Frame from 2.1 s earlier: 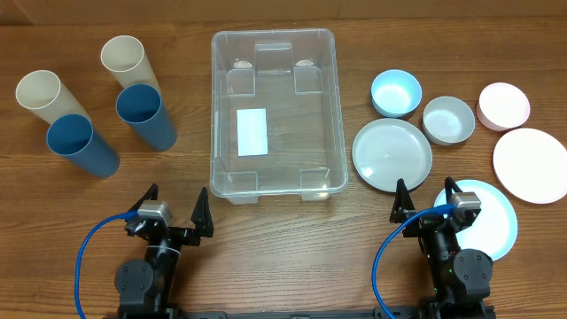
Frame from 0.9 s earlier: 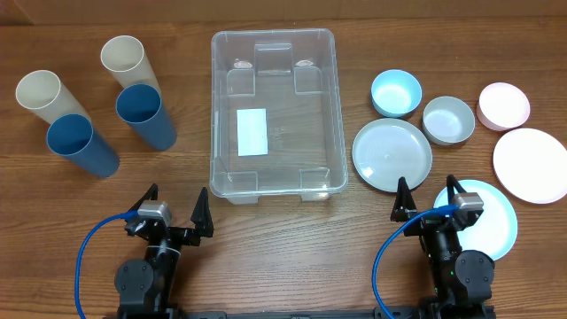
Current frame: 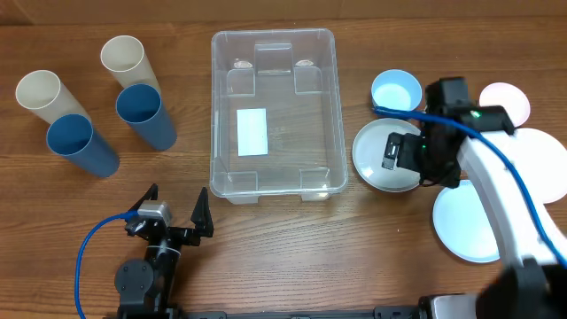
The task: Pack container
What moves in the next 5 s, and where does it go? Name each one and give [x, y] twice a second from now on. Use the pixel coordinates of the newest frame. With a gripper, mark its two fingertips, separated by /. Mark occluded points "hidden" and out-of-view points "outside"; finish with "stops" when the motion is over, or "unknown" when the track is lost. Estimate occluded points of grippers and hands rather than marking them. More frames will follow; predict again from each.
grey plate: [392, 155] [392, 155] [392, 155] [384, 164] [402, 120] [336, 103] [274, 148] [274, 162] stops
robot's right gripper: [386, 163]/[429, 177] [400, 152]/[433, 179] [403, 183]/[418, 199] [409, 195]/[409, 195] [446, 157]/[446, 157] [362, 115]/[362, 115] [310, 157]/[310, 157] [296, 159]/[321, 161] [396, 108]/[431, 126] [500, 201]/[518, 238] [499, 237]/[503, 269]

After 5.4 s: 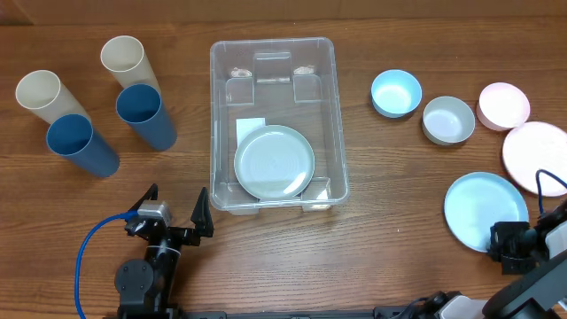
light blue plate: [486, 213] [395, 184] [298, 155] [278, 160] stops
pale pink plate: [540, 159] [541, 158] [541, 158] [541, 158] [541, 158] [541, 158] [541, 158] [542, 155] [560, 125] [448, 106] [306, 145]
robot's right gripper: [491, 252]/[491, 252] [481, 198]/[481, 198] [330, 145]/[330, 145] [305, 160]/[326, 163] [464, 93]/[488, 119] [555, 185]/[557, 215] [546, 188]/[547, 211] [534, 199]/[534, 199] outside [390, 113]/[390, 113] [321, 154]/[321, 154]

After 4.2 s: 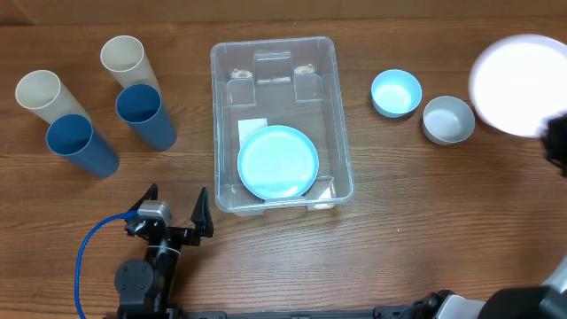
pale pink plate: [524, 86] [382, 124] [278, 155] [278, 161] [278, 161] [281, 160] stops
light blue bowl: [396, 93] [396, 93] [396, 93] [396, 93] [396, 93] [396, 93] [396, 93] [395, 94] [402, 87] [366, 61] [308, 60]
robot's right gripper: [533, 127]/[533, 127] [334, 137]/[334, 137] [311, 158]/[323, 160] [317, 177]/[336, 175] [319, 88]/[341, 84] [315, 93]/[334, 88] [377, 56]/[403, 65] [390, 104]/[405, 121] [395, 117]/[395, 117] [438, 37]/[438, 37] [336, 70]/[336, 70]

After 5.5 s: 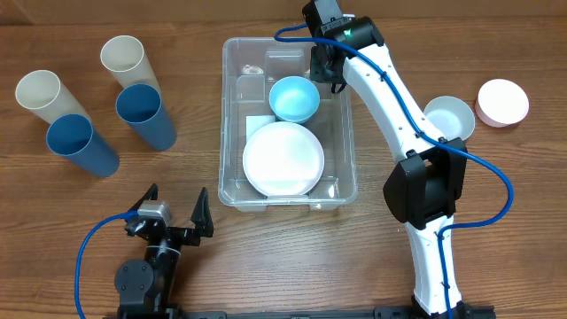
grey bowl: [448, 121] [448, 121] [448, 120] [447, 117] [300, 55] [295, 97] stops
pale pink bowl: [501, 103] [501, 103] [501, 103] [501, 103] [501, 103] [501, 103] [501, 103] [493, 89] [484, 75] [406, 81] [312, 92]
robot's right gripper: [334, 72]/[339, 73] [366, 54]/[386, 61] [465, 130]/[477, 144] [463, 136]/[463, 137] [327, 65]/[328, 65] [308, 91]/[328, 93] [422, 36]/[450, 53] [503, 122]/[517, 143] [502, 123]/[502, 123] [349, 38]/[352, 39] [314, 84]/[319, 84]

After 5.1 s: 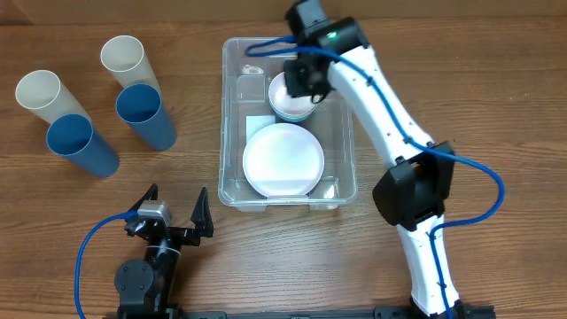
light blue bowl: [292, 99] [292, 100] [289, 101] hidden hidden hidden [314, 92] stops
grey bowl: [293, 97] [292, 98] [289, 99] hidden hidden hidden [315, 90] stops
pale pink bowl: [293, 94] [292, 95] [289, 96] [288, 98] [293, 96] [304, 92] [315, 88] stops
robot's left gripper: [158, 186]/[203, 188] [158, 186]/[203, 188] [158, 186]/[203, 188] [158, 186]/[203, 188] [158, 186]/[203, 188] [158, 186]/[203, 188] [158, 186]/[203, 188] [158, 186]/[203, 188] [155, 185]/[200, 186] [135, 111]/[191, 111] [135, 92]/[183, 93]
robot's right gripper: [298, 89]/[311, 88] [269, 113]/[279, 109] [270, 115]/[279, 109] [253, 115]/[253, 115] [266, 108]/[266, 108] [279, 99]/[280, 99] [287, 94]/[289, 94] [364, 40]/[409, 50] [515, 44]/[554, 75] stops

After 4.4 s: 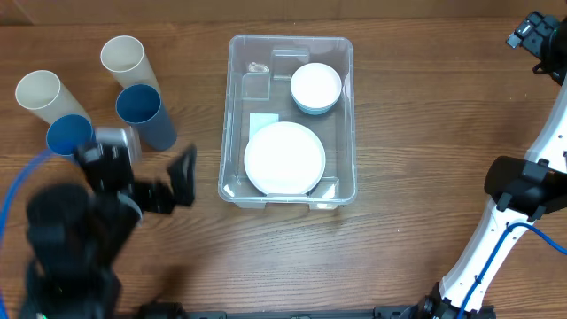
dark blue cup: [146, 116] [146, 116] [146, 116] [147, 117] hidden hidden [260, 65] stops
dark blue cup: [82, 145] [82, 145] [82, 145] [82, 145] [82, 145] [82, 145] [82, 145] [82, 145] [82, 145] [89, 139] [139, 93]
robot's left gripper: [137, 145]/[193, 150] [129, 92]/[181, 91] [161, 110]/[174, 110] [189, 66]/[189, 66] [285, 63]/[285, 64] [273, 63]/[273, 63] [258, 48]/[282, 47] [185, 52]/[229, 50] [78, 133]/[121, 117] [78, 130]/[107, 115] [112, 137]/[112, 137]

